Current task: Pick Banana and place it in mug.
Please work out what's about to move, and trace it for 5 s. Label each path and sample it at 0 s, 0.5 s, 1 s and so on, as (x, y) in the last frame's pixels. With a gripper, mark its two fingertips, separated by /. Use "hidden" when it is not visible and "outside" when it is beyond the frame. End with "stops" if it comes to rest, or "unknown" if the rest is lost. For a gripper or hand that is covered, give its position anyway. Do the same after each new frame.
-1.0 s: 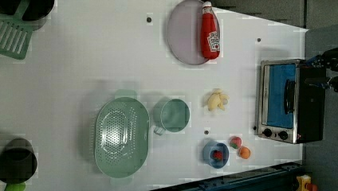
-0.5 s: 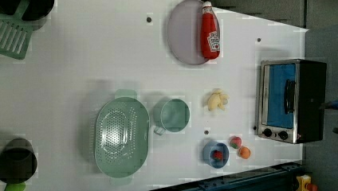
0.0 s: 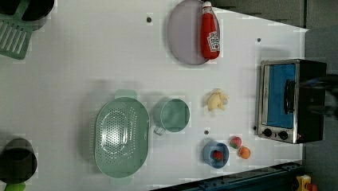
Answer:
yellow peeled toy banana: (217, 100) (217, 100) (217, 100) (216, 100) (224, 104) (277, 95) (280, 93) (231, 105) (192, 115) (181, 118) (178, 116)
black robot gripper: (299, 85)/(307, 109) (229, 102)/(244, 117) (211, 97)/(224, 108) (207, 101)/(215, 107) (216, 105)/(222, 109) (269, 96)/(275, 100) (270, 95)/(277, 100) (221, 106)/(227, 112) (181, 114)/(189, 122) (173, 114)/(184, 126) (214, 106)/(225, 123)

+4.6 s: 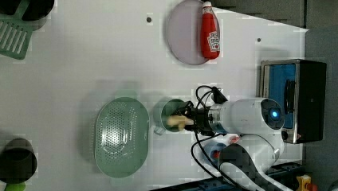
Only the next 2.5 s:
yellow peeled toy banana: (180, 118) (177, 116) (175, 113) (173, 111) stops
black robot gripper: (172, 114)/(183, 127) (220, 105)/(230, 122) (268, 97)/(277, 118) (316, 88)/(324, 114) (317, 95)/(324, 120) (316, 101)/(323, 125)

